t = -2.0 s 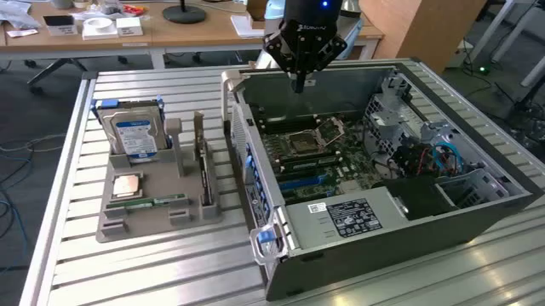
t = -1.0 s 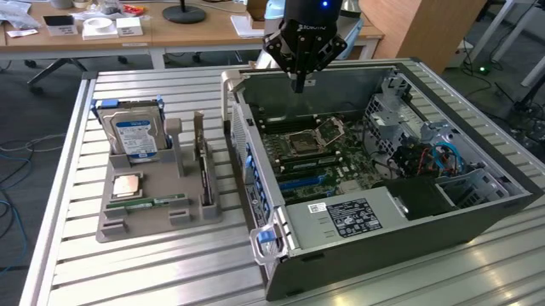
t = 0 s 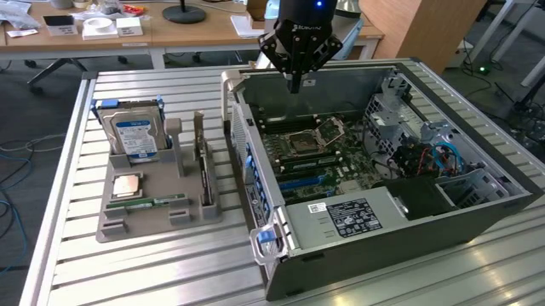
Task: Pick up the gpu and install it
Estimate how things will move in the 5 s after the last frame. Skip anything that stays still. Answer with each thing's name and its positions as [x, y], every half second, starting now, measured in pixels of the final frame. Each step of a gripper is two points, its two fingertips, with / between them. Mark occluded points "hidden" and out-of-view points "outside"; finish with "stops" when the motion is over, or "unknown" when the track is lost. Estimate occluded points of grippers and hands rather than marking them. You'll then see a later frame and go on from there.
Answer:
gripper: [292, 89]/[292, 89] [289, 89]/[289, 89] [286, 89]/[285, 89] [282, 90]/[282, 90] [279, 90]/[279, 90] [274, 90]/[274, 90] [270, 91]/[270, 91] [267, 91]/[266, 91] [263, 91]/[263, 91] [260, 92]/[260, 92] [257, 92]/[256, 92]

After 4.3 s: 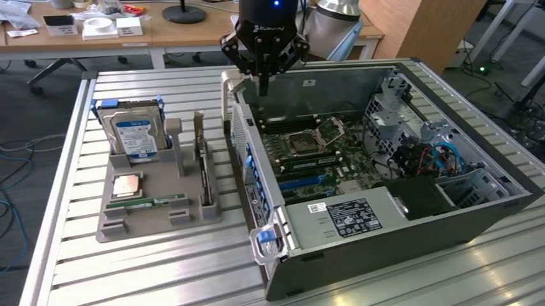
gripper: [261, 92]/[261, 92] [258, 92]/[258, 92] [255, 92]/[255, 92] [253, 92]/[253, 92] [253, 92]/[252, 92] [248, 93]/[247, 93] [240, 94]/[240, 94] [232, 94]/[232, 94] [225, 95]/[225, 95] [217, 96]/[217, 96] [211, 97]/[211, 97]

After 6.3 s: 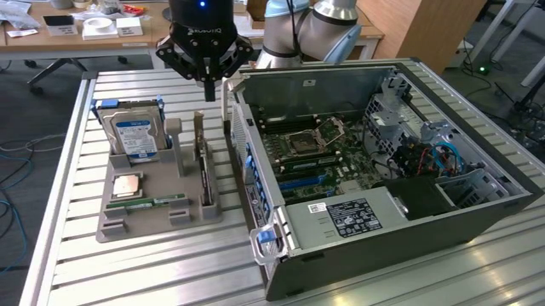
gripper: [210, 97]/[210, 97] [207, 98]/[207, 98] [204, 99]/[203, 99] [202, 101]/[201, 101] [200, 101]/[200, 101] [200, 103]/[199, 103] [200, 105]/[200, 105] [200, 108]/[199, 108] [200, 110]/[200, 110] stops

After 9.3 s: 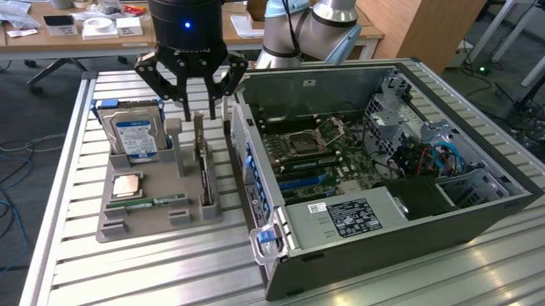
gripper: [210, 116]/[191, 117] [212, 116]/[190, 117] [212, 117]/[190, 119] [212, 120]/[190, 121] [212, 120]/[190, 121] [212, 120]/[190, 122] [212, 122]/[191, 124] [212, 124]/[191, 126] [212, 127]/[191, 128] [212, 128]/[191, 130] [213, 131]/[192, 133]

